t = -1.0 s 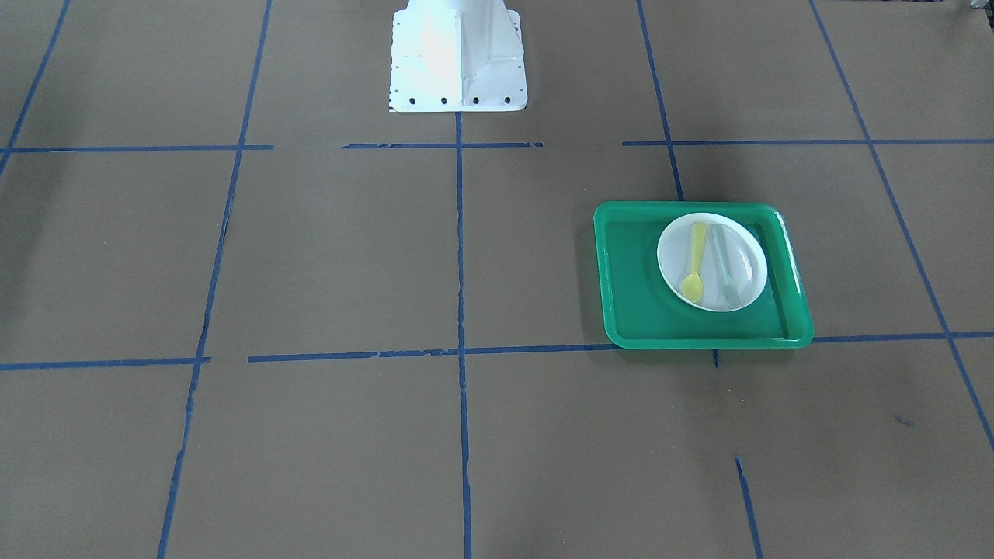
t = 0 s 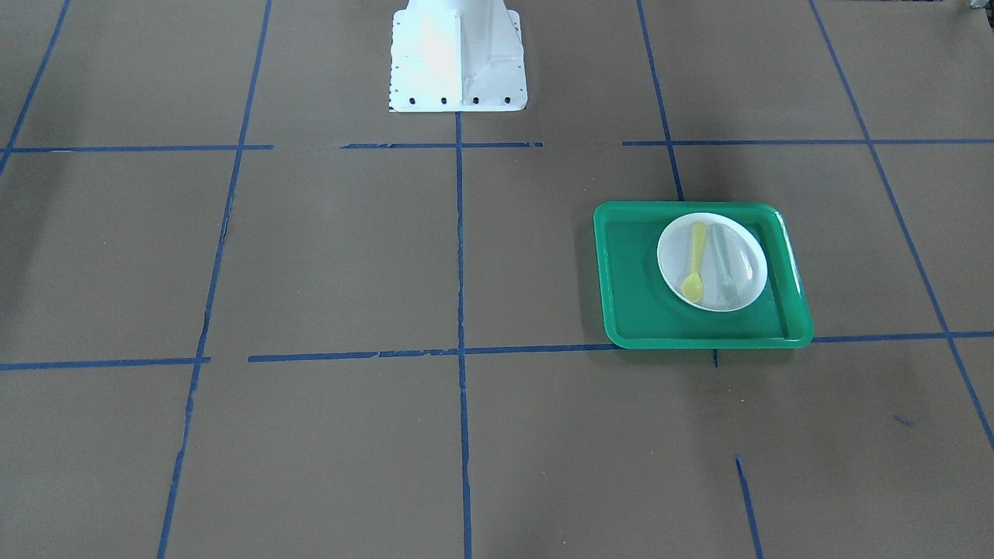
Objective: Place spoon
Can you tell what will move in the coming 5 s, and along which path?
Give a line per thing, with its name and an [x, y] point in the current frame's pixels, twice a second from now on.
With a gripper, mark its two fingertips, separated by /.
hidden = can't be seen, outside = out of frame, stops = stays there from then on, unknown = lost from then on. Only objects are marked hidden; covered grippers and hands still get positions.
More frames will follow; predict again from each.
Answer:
yellow plastic spoon: [694, 266] [694, 266] [694, 266] [694, 266] [694, 266] [694, 266] [695, 265] [696, 264] [697, 263] [682, 263] [661, 264]
robot's left gripper: outside outside/[954, 236] [839, 267]/[789, 256] [752, 274]/[708, 263] [718, 271]/[679, 261] [713, 271]/[681, 263] [710, 270]/[682, 264] [707, 269]/[685, 264] [699, 264]/[692, 262] [691, 256]/[683, 255] [650, 261]/[642, 261]

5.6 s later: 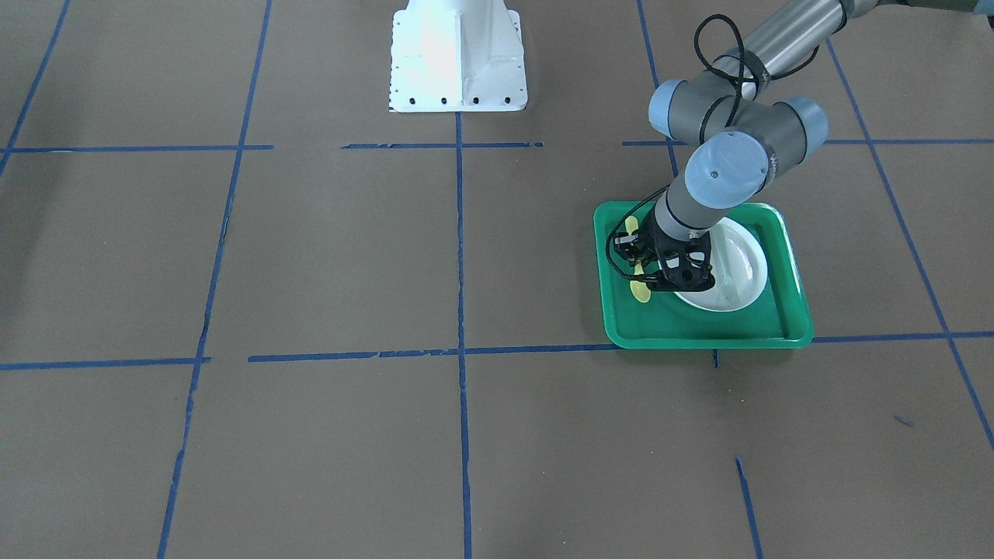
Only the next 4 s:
robot's left gripper: [639, 263]/[631, 263] [643, 268]/[634, 268] [703, 285]/[656, 285] [873, 282]/[819, 277] outside outside outside outside outside

